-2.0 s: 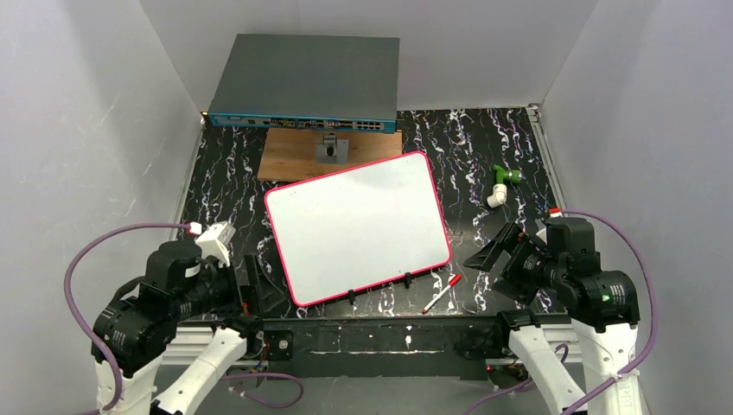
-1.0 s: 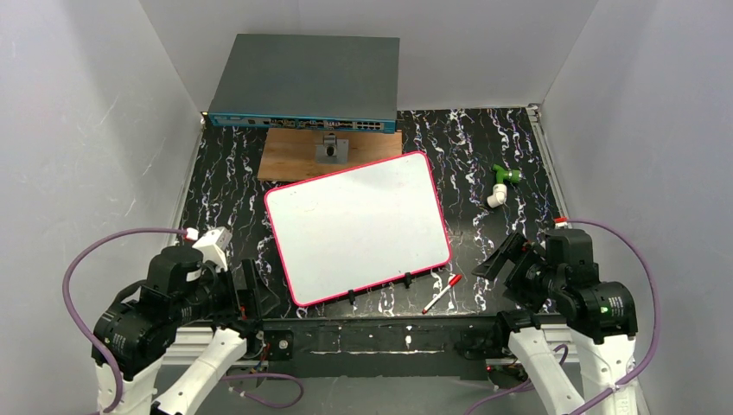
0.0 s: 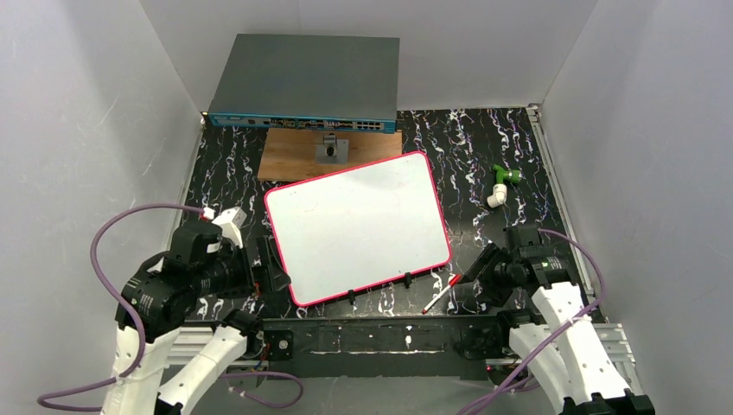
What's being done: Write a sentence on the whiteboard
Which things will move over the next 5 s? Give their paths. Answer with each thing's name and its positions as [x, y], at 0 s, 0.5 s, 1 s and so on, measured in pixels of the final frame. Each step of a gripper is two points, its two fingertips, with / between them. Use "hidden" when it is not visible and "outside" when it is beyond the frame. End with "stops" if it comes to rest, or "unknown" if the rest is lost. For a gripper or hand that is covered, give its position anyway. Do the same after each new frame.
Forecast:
white marker pen: [442, 295] [442, 295] [442, 295] [444, 296] [443, 299] [444, 271] [408, 245] [350, 225] [315, 231] [307, 231] [302, 229]
red marker cap: [455, 280] [455, 280] [455, 280] [456, 282] [452, 283] [450, 249] [408, 217] [346, 194] [308, 198] [301, 197] [296, 195]
robot's left gripper: [256, 283]/[290, 277] [258, 279]/[292, 273] [250, 291]/[285, 285] [248, 294]/[283, 288] [249, 291]/[284, 285] [267, 274]/[297, 272] [313, 235]/[327, 235] [328, 208]/[334, 206] [328, 205]/[329, 205] [323, 206]/[324, 206] [317, 200]/[317, 200]
robot's right gripper: [459, 282]/[474, 297] [453, 289]/[469, 300] [453, 277]/[462, 285] [455, 279]/[459, 282] [456, 280]/[456, 280] [447, 239]/[447, 239] [398, 212]/[398, 212] [331, 190]/[331, 190] [300, 197]/[300, 197] [300, 187]/[310, 191] [336, 183]/[350, 186]

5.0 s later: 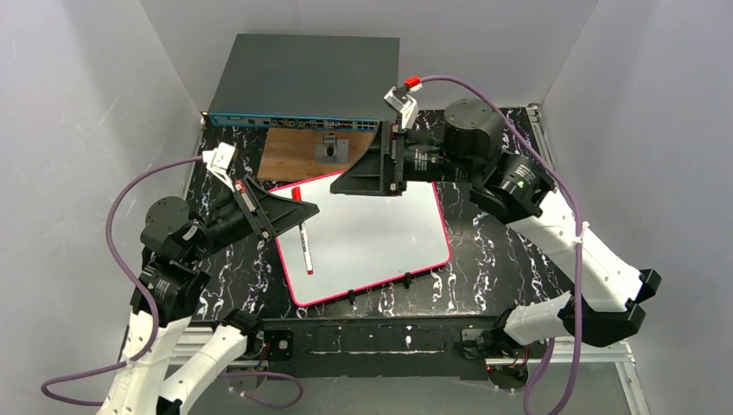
white marker pen: [302, 230] [299, 204] [290, 185] [282, 175] [281, 173] [281, 178] [281, 182] [300, 189] [319, 194] [342, 206] [354, 207]
red marker cap: [297, 196] [286, 170] [268, 159] [256, 153] [254, 153] [254, 158] [255, 160] [274, 171] [295, 178] [318, 192] [329, 194]
robot's left gripper: [318, 203]/[318, 203] [307, 175]/[308, 174] [289, 153]/[289, 152] [274, 146]/[274, 144] [278, 148]/[277, 146] [278, 152]/[277, 150] [279, 156]/[278, 154] [263, 198]/[262, 184] [216, 199]/[247, 186] [218, 230]/[252, 218] [189, 203]/[225, 184]
robot's right gripper: [330, 186]/[342, 188] [344, 182]/[361, 185] [341, 174]/[355, 175] [312, 172]/[322, 173] [299, 175]/[305, 175] [285, 185]/[288, 185] [282, 192]/[284, 193] [307, 199]/[309, 199] [327, 204]/[329, 203] [351, 217]/[353, 216] [360, 212]/[362, 212]

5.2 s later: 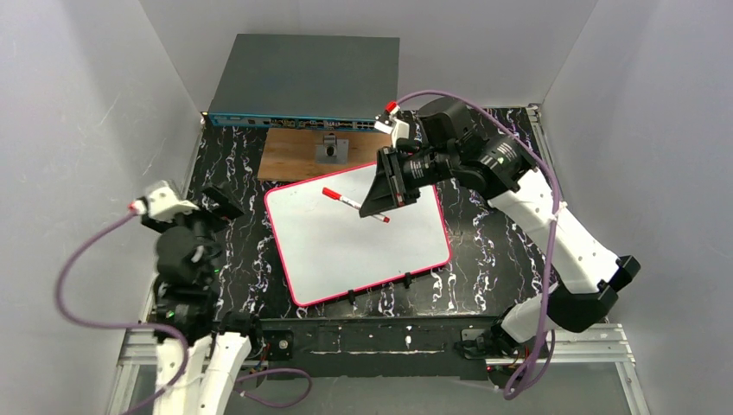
white marker pen: [356, 205] [365, 214] [370, 221] [333, 220] [321, 222] [318, 224] [323, 221] [326, 224] [319, 216] [312, 179] [330, 136]
red marker cap: [331, 194] [338, 203] [342, 212] [308, 216] [296, 220] [294, 222] [298, 220] [300, 223] [295, 223] [296, 202] [319, 167]
robot's left gripper: [188, 198]/[225, 180] [271, 214]/[295, 231] [293, 220]/[304, 248] [301, 213]/[308, 241] [306, 215]/[310, 231] [309, 219]/[309, 222] [308, 217]/[308, 219] [312, 213]/[313, 216] [304, 225]/[305, 228] [310, 181]/[311, 183] [339, 163]/[340, 164]
robot's right gripper: [360, 211]/[362, 211] [380, 211]/[381, 211] [372, 229]/[373, 230] [332, 224]/[334, 226] [321, 226]/[323, 229] [320, 226]/[322, 229] [325, 221]/[327, 223] [349, 212]/[350, 215] [357, 151]/[364, 168] [362, 164]/[375, 156] [324, 140]/[336, 124]

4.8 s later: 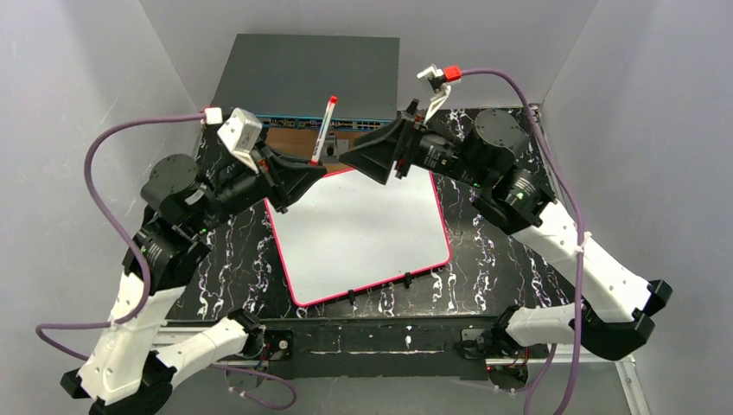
white marker pen: [323, 135] [346, 136] [363, 130] [463, 90] [459, 121] [445, 151] [449, 163] [428, 164] [378, 175] [350, 182] [346, 174]
red marker cap: [313, 167] [333, 167] [333, 170] [318, 192] [264, 235] [244, 259] [250, 251] [253, 244] stops
robot's left gripper: [324, 163]/[326, 165] [345, 167]/[346, 169] [350, 169]/[351, 170] [330, 199]/[331, 200] [268, 220]/[270, 221] [231, 251]/[233, 249] [241, 281]/[255, 261] [220, 219]/[245, 201] [301, 180]/[322, 203] [344, 187]/[355, 205] [349, 196]/[349, 198]
robot's right gripper: [341, 153]/[353, 139] [314, 135]/[323, 124] [321, 134]/[322, 133] [421, 49]/[423, 48] [419, 117]/[420, 117] [422, 136]/[423, 136] [418, 149]/[420, 148] [405, 147]/[406, 147] [333, 177]/[334, 177] [317, 176]/[318, 176] [322, 170]/[323, 170]

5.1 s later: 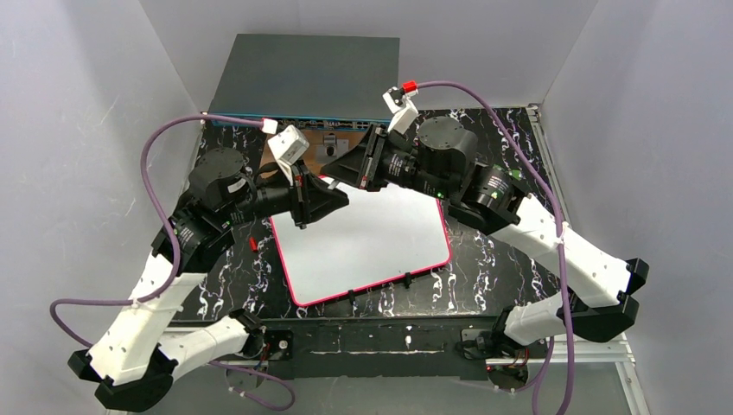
white marker pen: [346, 173] [348, 180] [352, 186] [354, 187] [354, 189] [393, 190] [425, 193] [433, 211] [427, 213] [430, 213] [432, 217]
robot's left gripper: [349, 196]/[350, 197] [347, 205]/[348, 206] [348, 214]/[349, 215] [350, 214]/[350, 216] [341, 205]/[354, 239] [273, 207]/[307, 227] [233, 234]/[269, 229] [232, 223]/[264, 215] [240, 212]/[272, 206] stops
robot's right gripper: [322, 169]/[323, 169] [334, 180]/[345, 179] [343, 194]/[349, 193] [336, 191]/[337, 191] [337, 192]/[338, 192] [372, 184]/[374, 183] [406, 192]/[408, 191] [413, 206]/[415, 205] [408, 209]/[410, 208] [412, 208]/[414, 207] [412, 215]/[414, 214]

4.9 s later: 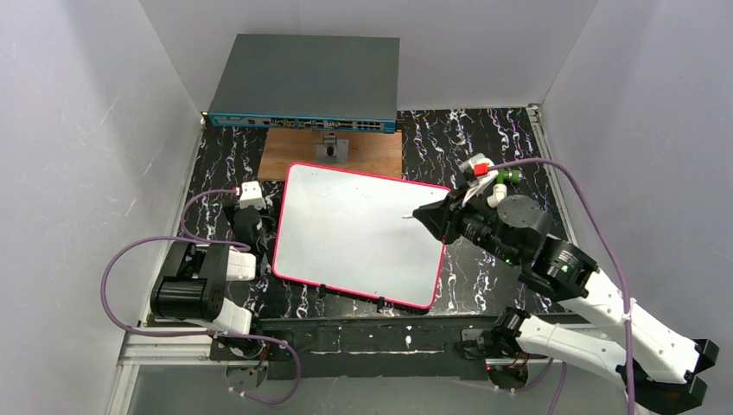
white marker pen: [433, 216] [427, 227] [414, 233] [409, 232] [406, 233] [394, 232] [352, 220] [309, 221] [307, 218] [315, 220] [323, 223]
robot's right gripper: [414, 209]/[416, 208] [409, 221]/[411, 219] [395, 227]/[397, 225] [389, 226]/[390, 224] [387, 227]/[389, 225] [379, 228]/[381, 226] [325, 209]/[326, 207] [292, 219]/[294, 217] [288, 208]/[290, 206] [297, 210]/[298, 208] [308, 221]/[310, 219]

